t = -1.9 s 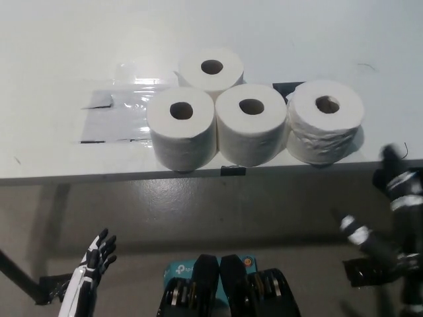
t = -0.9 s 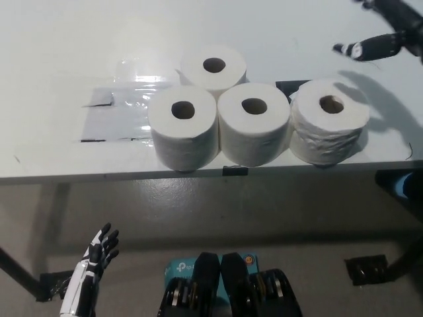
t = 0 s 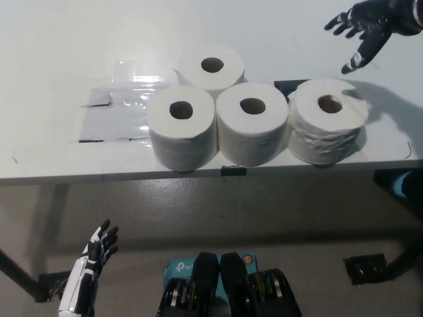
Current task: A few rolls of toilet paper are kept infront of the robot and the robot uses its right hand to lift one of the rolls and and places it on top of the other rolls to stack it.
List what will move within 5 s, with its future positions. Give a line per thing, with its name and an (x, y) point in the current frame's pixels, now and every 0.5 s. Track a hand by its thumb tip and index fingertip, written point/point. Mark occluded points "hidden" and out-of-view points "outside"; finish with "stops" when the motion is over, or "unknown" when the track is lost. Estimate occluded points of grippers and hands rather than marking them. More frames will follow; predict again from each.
wrinkled white toilet paper roll: (328, 122) (328, 122) (328, 122) (328, 122) (328, 122) (328, 122) (328, 122) (328, 122) (328, 122) (328, 121) (329, 112)
left robot hand: (95, 242)/(108, 221) (95, 242)/(108, 220) (95, 242)/(108, 220) (95, 242)/(108, 220) (95, 242)/(108, 220) (95, 241)/(108, 220) (95, 241)/(108, 219) (94, 239)/(108, 218) (94, 238)/(108, 216) (92, 236)/(107, 214) (87, 231)/(102, 209)
right robot hand: (342, 72)/(325, 28) (341, 108)/(315, 62) (337, 114)/(315, 70) (338, 109)/(315, 62) (336, 101)/(313, 53) (332, 102)/(310, 51) (331, 104)/(310, 53) (332, 109)/(312, 62) (327, 115)/(310, 72) (322, 112)/(307, 72) (326, 99)/(323, 67)

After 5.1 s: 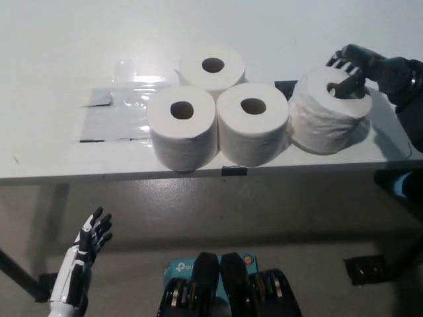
wrinkled white toilet paper roll: (329, 110) (339, 105) (338, 101) (355, 80) (364, 34) (338, 24) (303, 41) (281, 43) (268, 46) (264, 58) (257, 63)
left robot hand: (86, 230)/(101, 208) (78, 227)/(93, 205) (76, 229)/(92, 207) (75, 231)/(91, 210) (75, 231)/(90, 209) (75, 230)/(90, 209) (76, 230)/(91, 208) (77, 230)/(92, 208) (79, 228)/(94, 206) (80, 226)/(96, 203) (83, 225)/(98, 202)
right robot hand: (327, 96)/(327, 66) (349, 98)/(362, 69) (348, 115)/(359, 87) (355, 104)/(371, 83) (359, 60)/(378, 43) (346, 40)/(359, 21) (319, 44)/(327, 23) (298, 40)/(305, 19) (283, 41)/(292, 18) (276, 51)/(285, 25) (268, 54)/(277, 27)

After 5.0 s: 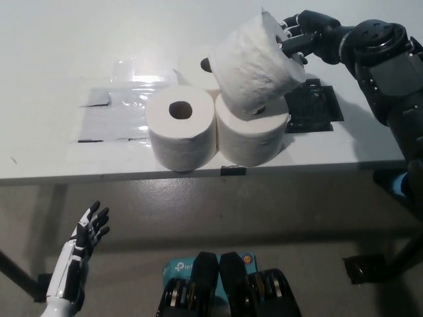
wrinkled white toilet paper roll: (257, 63) (249, 64) (243, 67) (240, 65) (235, 70) (219, 77) stops
left robot hand: (83, 225)/(98, 202) (85, 224)/(101, 202) (85, 222)/(100, 201) (86, 222)/(102, 200) (88, 222)/(104, 201) (92, 219)/(108, 198) (94, 218)/(110, 197) (95, 215)/(110, 194) (100, 205)/(113, 186) (102, 200)/(116, 183) (101, 207)/(115, 190)
right robot hand: (268, 54)/(277, 27) (260, 54)/(268, 26) (251, 54)/(256, 23) (248, 50)/(249, 3) (241, 51)/(247, 5) (203, 10)/(215, 0) outside outside (291, 108)/(309, 31) (292, 183)/(332, 102) (312, 237)/(360, 153)

